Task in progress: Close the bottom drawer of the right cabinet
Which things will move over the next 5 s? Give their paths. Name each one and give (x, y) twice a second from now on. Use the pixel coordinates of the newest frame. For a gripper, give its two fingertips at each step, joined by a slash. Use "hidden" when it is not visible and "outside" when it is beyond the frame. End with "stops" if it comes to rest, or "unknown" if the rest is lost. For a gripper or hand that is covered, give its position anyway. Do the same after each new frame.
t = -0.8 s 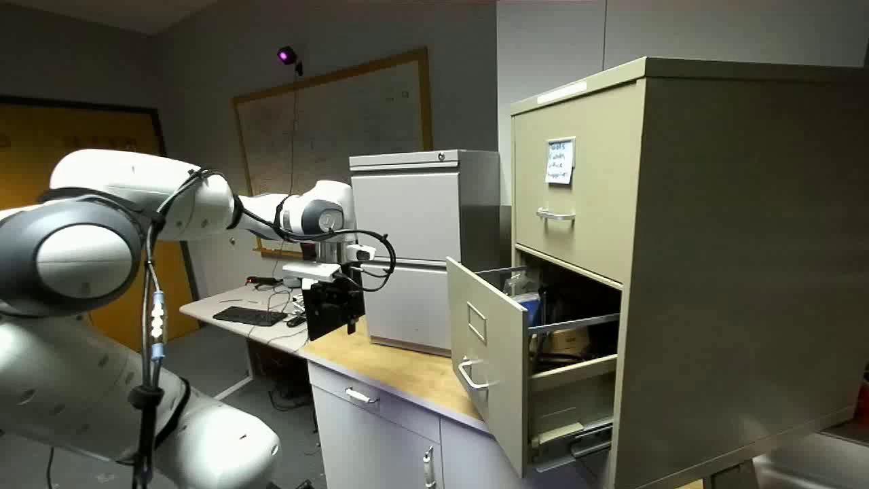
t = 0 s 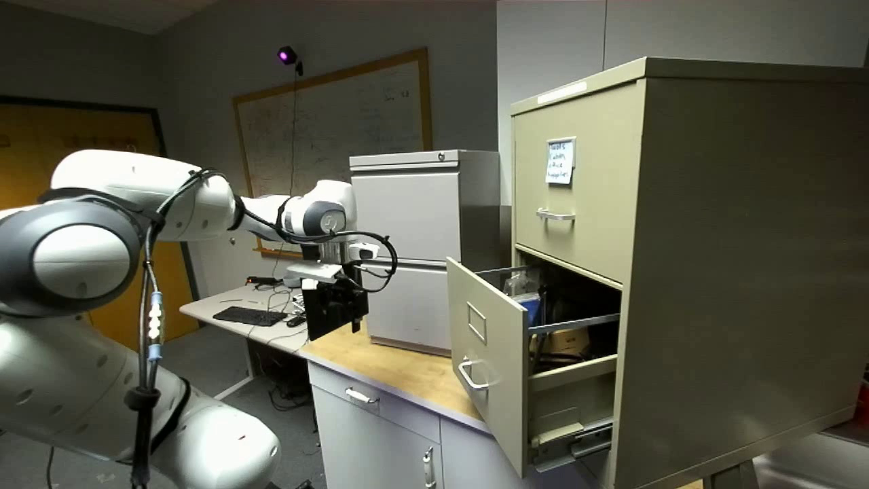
beige metal file drawer: (527, 357) (527, 357) (527, 357) (529, 357) (543, 353) (555, 349) (561, 348) (566, 347) (571, 346) stops
gripper: (357, 331)/(333, 323) (379, 329)/(373, 325) (416, 339)/(416, 339) (454, 324)/(454, 324) (475, 321)/(475, 320) (493, 317)/(493, 317) (510, 336)/(510, 336) (522, 351)/(522, 351) (528, 346)/(529, 346) (515, 359)/(515, 359) (507, 361)/(507, 361)

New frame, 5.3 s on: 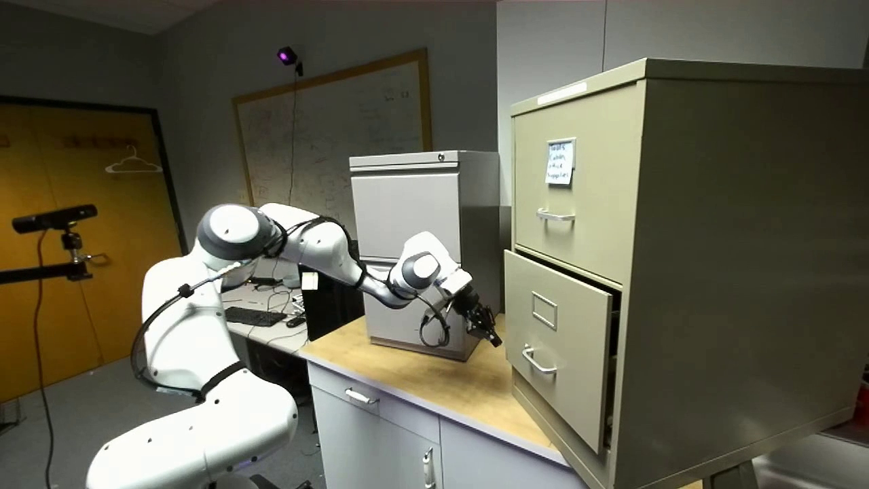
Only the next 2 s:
gripper: (500, 345)/(501, 345) (498, 319)/(498, 319) (511, 302)/(511, 301) (513, 306)/(514, 305) (515, 315)/(515, 315)

